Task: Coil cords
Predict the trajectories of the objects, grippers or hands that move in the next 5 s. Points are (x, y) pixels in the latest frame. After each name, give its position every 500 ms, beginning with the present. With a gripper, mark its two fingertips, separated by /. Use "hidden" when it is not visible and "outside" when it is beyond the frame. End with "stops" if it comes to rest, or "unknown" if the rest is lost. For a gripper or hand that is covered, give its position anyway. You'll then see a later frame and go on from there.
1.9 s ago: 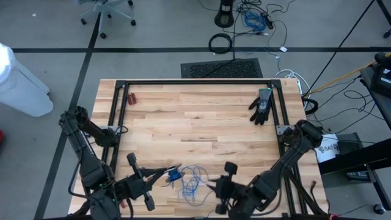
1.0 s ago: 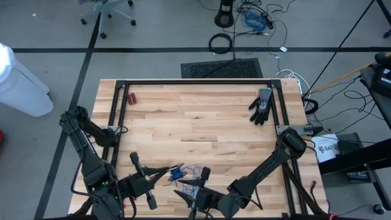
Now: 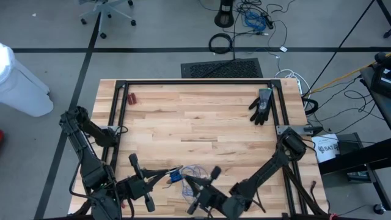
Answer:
black spool with blue cord: (175, 175) (177, 181) (178, 185) (176, 187) (176, 186) (176, 185) (176, 185) (177, 186) (179, 183) (188, 169) (191, 166)
robot's left gripper: (169, 170)/(169, 170) (171, 177)/(171, 178) (173, 177)/(173, 178) (171, 178)/(171, 178) (170, 177)/(171, 178) (171, 176)/(171, 177) (171, 176)/(171, 177) (172, 180)/(172, 180) (175, 176)/(175, 177) (181, 162)/(181, 162) (183, 160)/(183, 160)
robot's right gripper: (184, 175)/(184, 174) (199, 179)/(199, 179) (198, 185)/(198, 185) (196, 200)/(197, 196) (189, 189)/(191, 184) (181, 183)/(184, 178) (190, 184)/(190, 184) (204, 181)/(204, 181) (201, 188)/(201, 188) (195, 196)/(195, 196) (183, 185)/(183, 185)

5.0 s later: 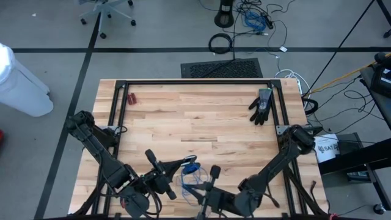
black spool with blue cord: (191, 166) (191, 167) (189, 171) (180, 183) (171, 191) (163, 188) (159, 187) (170, 204) (177, 204) (177, 203) (178, 201)
robot's left gripper: (183, 160)/(183, 160) (184, 161)/(184, 161) (183, 164)/(183, 164) (174, 179)/(174, 180) (164, 187)/(164, 188) (154, 182)/(154, 182) (154, 181)/(155, 181) (167, 198)/(167, 198) (173, 197)/(173, 197) (173, 195)/(173, 196) (174, 194)/(174, 194)
robot's right gripper: (183, 185)/(183, 185) (179, 182)/(179, 182) (182, 179)/(182, 179) (189, 172)/(189, 172) (191, 174)/(191, 174) (193, 185)/(194, 183) (194, 200)/(195, 196) (190, 201)/(190, 197) (184, 203)/(184, 200) (177, 198)/(178, 190) (173, 203)/(173, 196)

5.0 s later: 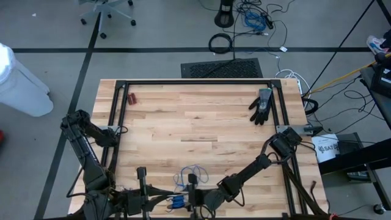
black spool with blue cord: (178, 201) (178, 201) (178, 201) (177, 202) (177, 200) (176, 196) (179, 191) (187, 182) (191, 176) stops
loose blue cord: (188, 183) (188, 183) (188, 183) (189, 183) (193, 187) (198, 193) (200, 197) (195, 198) (190, 196) (188, 194) (189, 192)
robot's left gripper: (174, 194)/(174, 194) (174, 194)/(174, 194) (174, 194)/(174, 194) (174, 194)/(174, 194) (172, 194)/(172, 195) (172, 192)/(172, 192) (173, 182)/(173, 182) (181, 175)/(181, 175) (185, 169)/(185, 170) stops
robot's right gripper: (173, 203)/(173, 196) (174, 200)/(174, 200) (176, 205)/(176, 200) (176, 197)/(176, 197) (195, 196)/(195, 196) (210, 210)/(210, 210) (209, 218)/(209, 218) (190, 211)/(190, 211) (181, 205)/(181, 205) (179, 185)/(179, 185) (183, 194)/(183, 194)

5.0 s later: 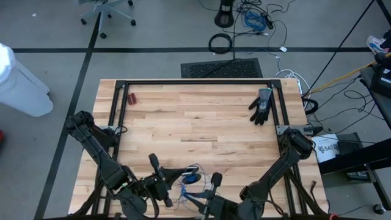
black spool with blue cord: (191, 176) (190, 176) (188, 175) (186, 179) (179, 187) (172, 191) (171, 189) (172, 178) (174, 173) stops
loose blue cord: (189, 192) (194, 194) (199, 196) (204, 195) (202, 192) (202, 192) (203, 193) (201, 195) stops
robot's left gripper: (185, 169)/(185, 170) (183, 168)/(183, 168) (181, 165)/(181, 165) (181, 173)/(181, 173) (175, 180)/(175, 180) (166, 184)/(166, 184) (165, 180)/(165, 181) (168, 173)/(168, 173) (171, 165)/(172, 166) stops
robot's right gripper: (183, 194)/(183, 194) outside outside (221, 202)/(221, 202) (220, 198)/(220, 198) (218, 189)/(218, 189) (225, 188)/(225, 188) (227, 190)/(228, 185) (197, 185)/(200, 179) (174, 184)/(177, 178) (179, 188)/(182, 182)

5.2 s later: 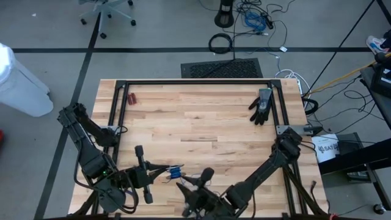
black spool with blue cord: (175, 172) (175, 172) (174, 176) (174, 178) (175, 178) (181, 168) (183, 167) (184, 165) stops
robot's left gripper: (170, 166)/(170, 166) (170, 166)/(170, 166) (169, 169)/(169, 169) (167, 172)/(167, 172) (171, 171)/(171, 171) (176, 160)/(176, 160) (179, 158)/(179, 158) (179, 157)/(179, 158) (180, 157)/(180, 157) (181, 158)/(181, 159) (179, 163)/(179, 163)
robot's right gripper: (177, 182)/(181, 176) (178, 176)/(180, 173) (186, 178)/(186, 178) (193, 184)/(193, 184) (187, 186)/(187, 186) (180, 177)/(180, 177) (179, 175)/(179, 175) (181, 175)/(181, 175) (175, 172)/(175, 172) (175, 176)/(176, 174) (188, 191)/(190, 188)

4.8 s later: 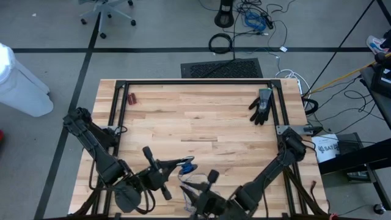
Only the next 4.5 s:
black spool with blue cord: (188, 166) (184, 170) (184, 170) (183, 170) (183, 171) (183, 178) (183, 185) (180, 187) (177, 189) (175, 191)
robot's left gripper: (181, 160)/(181, 160) (178, 163)/(178, 164) (178, 163)/(179, 164) (178, 164)/(178, 165) (178, 165)/(178, 165) (178, 165)/(178, 165) (179, 180)/(179, 181) (174, 187)/(174, 188) (172, 184)/(172, 184) (173, 181)/(173, 181)
robot's right gripper: (181, 185)/(183, 182) (191, 200)/(192, 196) (179, 193)/(180, 190) (183, 196)/(184, 192) (179, 193)/(182, 187) (179, 185)/(179, 185) (179, 178)/(179, 178) (186, 185)/(186, 185) (187, 193)/(187, 193) (187, 193)/(187, 193)

